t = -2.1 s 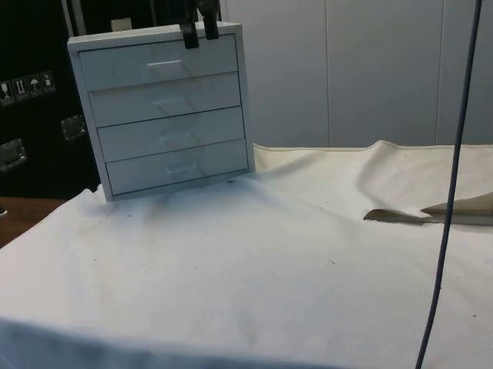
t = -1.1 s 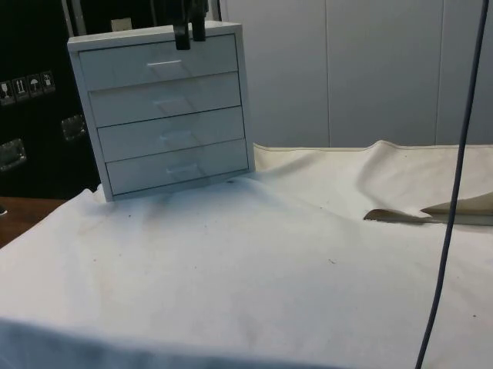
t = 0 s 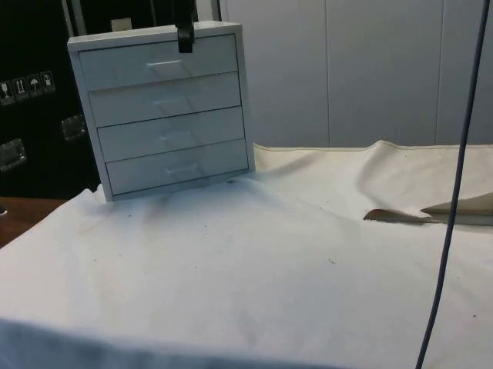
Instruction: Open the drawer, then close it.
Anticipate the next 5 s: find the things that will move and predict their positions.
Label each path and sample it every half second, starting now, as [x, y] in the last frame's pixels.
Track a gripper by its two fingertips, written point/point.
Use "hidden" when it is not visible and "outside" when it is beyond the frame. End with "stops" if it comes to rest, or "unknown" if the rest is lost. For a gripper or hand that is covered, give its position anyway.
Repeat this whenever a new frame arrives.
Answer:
black robot gripper: [186, 52]/[188, 43] [184, 59]/[183, 47] [187, 61]/[182, 46] [188, 64]/[179, 45] [186, 67]/[174, 46] [184, 71]/[170, 48] [181, 75]/[166, 50] [179, 80]/[164, 53] [178, 85]/[166, 60] [172, 83]/[167, 71] [172, 80]/[168, 71]

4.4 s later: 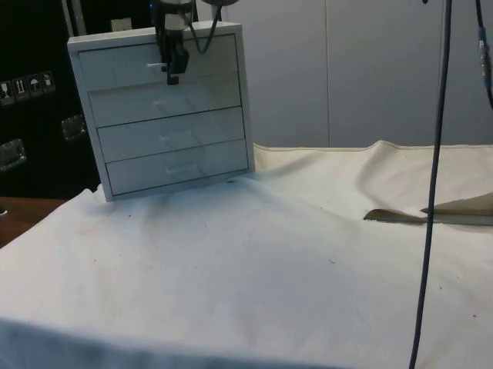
white drawer with handle: [159, 62] [160, 64] [160, 65] [161, 68] [163, 71] [166, 75] [168, 77] [169, 79] [169, 79] [170, 88] [170, 88]
black robot gripper: [173, 84]/[166, 71] [172, 81]/[168, 71] [171, 78]/[169, 72] [173, 81]/[171, 76] [175, 87]/[173, 82] [177, 92]/[175, 87] [181, 98]/[179, 93] [183, 102]/[180, 96] [182, 105]/[178, 95] [194, 115]/[180, 78] [196, 141]/[181, 105]

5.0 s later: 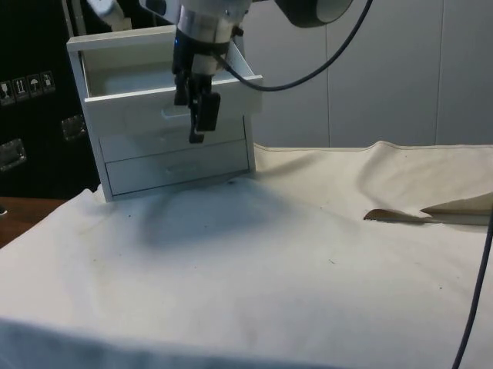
white drawer with handle: [170, 88] [170, 88] [170, 88] [170, 88] [170, 88] [170, 88] [168, 81] [166, 74] [163, 69] [163, 67] [162, 65]
black robot gripper: [196, 141]/[181, 105] [193, 141]/[180, 110] [190, 140]/[179, 116] [188, 136]/[180, 118] [187, 118]/[184, 111] [183, 110]/[182, 106] [178, 93]/[176, 88] [173, 75]/[172, 71] [168, 65]/[166, 62] [167, 62]/[166, 58] [167, 61]/[166, 57]

